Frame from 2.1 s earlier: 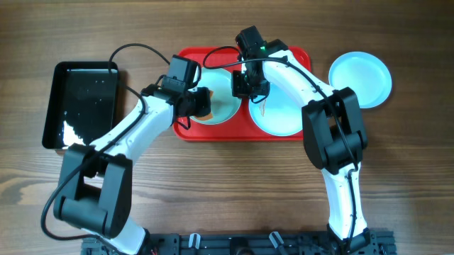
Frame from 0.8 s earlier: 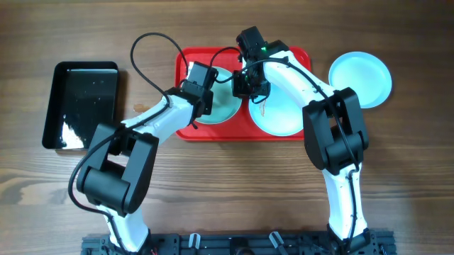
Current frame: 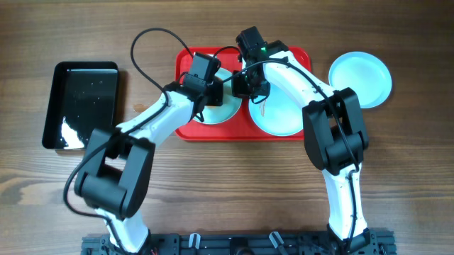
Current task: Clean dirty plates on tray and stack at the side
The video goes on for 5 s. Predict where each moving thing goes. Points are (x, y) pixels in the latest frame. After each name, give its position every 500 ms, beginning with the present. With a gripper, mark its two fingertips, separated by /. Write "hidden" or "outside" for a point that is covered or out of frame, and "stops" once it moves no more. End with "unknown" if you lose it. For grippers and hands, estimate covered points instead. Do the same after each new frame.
pale green plate: (215, 96) (214, 96) (212, 96) (210, 96) (211, 96) (210, 97) (209, 94) (220, 78) (245, 54) (269, 29) (286, 17)
orange sponge: (214, 96) (204, 93) (196, 92) (199, 96) (205, 101) (197, 103) (191, 100) (196, 101) (195, 104) (195, 106) (194, 107)
robot's left gripper: (213, 91)/(213, 91) (212, 92)/(212, 92) (183, 89)/(183, 89) (182, 66)/(182, 66) (205, 100)/(206, 100) (183, 102)/(183, 102) (183, 88)/(184, 88) (194, 104)/(194, 104) stops
robot's right gripper: (240, 97)/(241, 97) (240, 96)/(241, 96) (237, 97)/(237, 97) (238, 97)/(238, 97) (238, 97)/(238, 97) (238, 97)/(238, 97) (236, 98)/(236, 98) (257, 65)/(257, 65) (312, 29)/(312, 29) (296, 19)/(296, 19) (306, 11)/(306, 11)

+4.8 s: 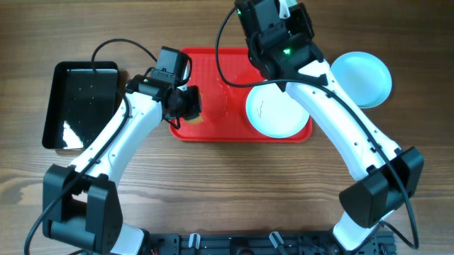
pale green plate: (282, 16) (290, 18) (326, 46) (375, 65) (375, 69) (366, 76) (362, 79) stops
robot's right gripper: (301, 12)/(301, 12) (309, 21)/(310, 21) (362, 50)/(363, 50) (400, 93)/(400, 93) (397, 89)/(397, 89) (387, 96)/(391, 101) (369, 81)/(377, 99) (304, 97)/(321, 108) (301, 122)/(312, 128) (300, 121)/(310, 127) (299, 124)/(307, 130)

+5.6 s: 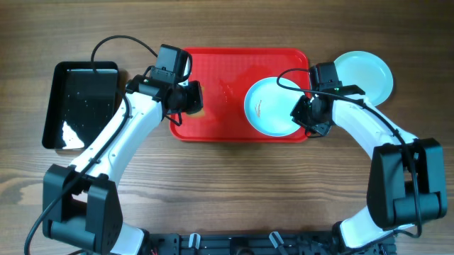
light blue plate: (276, 106) (274, 104) (267, 99) (251, 95) (234, 98) stops
orange sponge: (195, 101) (195, 101) (195, 101) (197, 100) (202, 97) (218, 98) (230, 101) stops
robot's left gripper: (196, 100)/(196, 100) (196, 100)/(196, 100) (196, 100)/(196, 100) (196, 97)/(196, 97) (200, 95)/(200, 95) (219, 93)/(219, 93) (234, 100)/(234, 100) (231, 99)/(231, 99) (230, 100)/(231, 100) (231, 99)/(231, 98) (232, 96)/(232, 96)
robot's right gripper: (297, 120)/(303, 124) (297, 111)/(304, 114) (292, 103)/(298, 106) (281, 103)/(281, 103) (259, 108)/(259, 108) (255, 110)/(255, 110) (253, 110)/(257, 112) (257, 89)/(266, 92) (259, 95)/(265, 96) (260, 97)/(262, 98) (259, 100)/(260, 100)

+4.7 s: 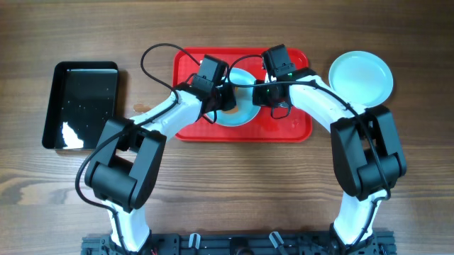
light blue plate: (233, 97) (232, 99) (228, 99) (226, 101) (225, 102) (223, 103) (222, 103) (227, 103) (236, 102) (243, 103) (242, 105)
orange sponge: (230, 100) (228, 102) (216, 99) (211, 90) (211, 85) (206, 85) (201, 86) (212, 99) (222, 109) (228, 104) (227, 105)
robot's left gripper: (231, 98)/(231, 98) (233, 97)/(233, 97) (206, 96)/(206, 96) (207, 81)/(207, 81) (229, 98)/(230, 98) (204, 90)/(204, 90) (190, 81)/(190, 81) (211, 91)/(211, 91) (223, 107)/(224, 107) (229, 101)/(229, 101) (231, 106)/(231, 106)
robot's right gripper: (261, 99)/(261, 99) (259, 100)/(259, 100) (259, 101)/(259, 101) (256, 104)/(256, 104) (256, 104)/(256, 104) (255, 104)/(255, 104) (254, 105)/(254, 105) (256, 104)/(257, 104) (267, 104)/(268, 104) (275, 105)/(275, 105) (272, 106)/(272, 106)

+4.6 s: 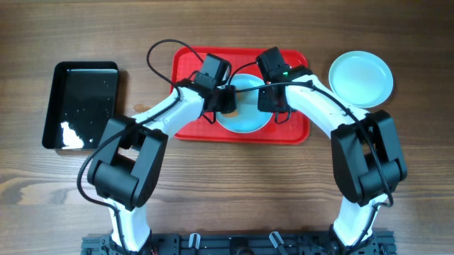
orange sponge: (229, 103) (227, 106) (220, 97) (209, 101) (205, 104) (207, 105) (209, 105) (215, 103) (227, 104) (225, 102) (219, 95)
robot's left gripper: (233, 102)/(233, 102) (224, 105)/(225, 105) (210, 93)/(210, 93) (195, 80)/(195, 80) (191, 102)/(191, 102) (198, 104)/(198, 104) (198, 103)/(198, 103) (216, 98)/(216, 98) (229, 104)/(229, 104) (227, 101)/(227, 101) (208, 92)/(208, 92)
robot's right gripper: (273, 105)/(274, 105) (272, 106)/(272, 106) (269, 105)/(269, 105) (275, 99)/(275, 99) (269, 76)/(284, 76) (253, 107)/(269, 107) (264, 105)/(267, 105) (265, 101)/(265, 101) stops

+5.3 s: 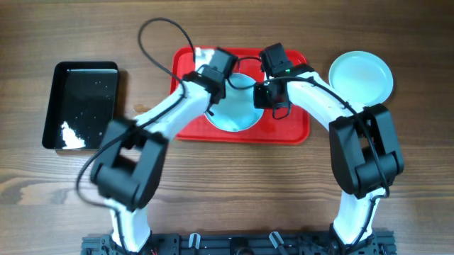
light blue plate: (234, 102) (251, 88) (276, 67) (282, 45) (294, 51) (341, 61) (377, 69) (372, 72) (366, 75) (362, 78) (362, 78)
orange sponge: (216, 90) (208, 91) (209, 94) (209, 94) (209, 94) (209, 95) (204, 95) (182, 89) (160, 84) (135, 84) (99, 104)
robot's left gripper: (203, 82)/(203, 82) (196, 82)/(196, 82) (203, 89)/(203, 89) (204, 90)/(204, 90) (204, 90)/(204, 90) (204, 90)/(204, 90) (205, 90)/(205, 90) (206, 88)/(206, 88) (197, 85)/(197, 85) (110, 76)/(110, 76) (85, 101)/(85, 101)
robot's right gripper: (264, 102)/(264, 102) (280, 86)/(280, 86) (309, 59)/(309, 59) (303, 45)/(303, 45) (315, 60)/(316, 60) (363, 72)/(363, 72) (399, 94)/(399, 95) (373, 85)/(386, 104) (335, 67)/(353, 81) (272, 100)/(294, 106) (245, 106)/(270, 110)

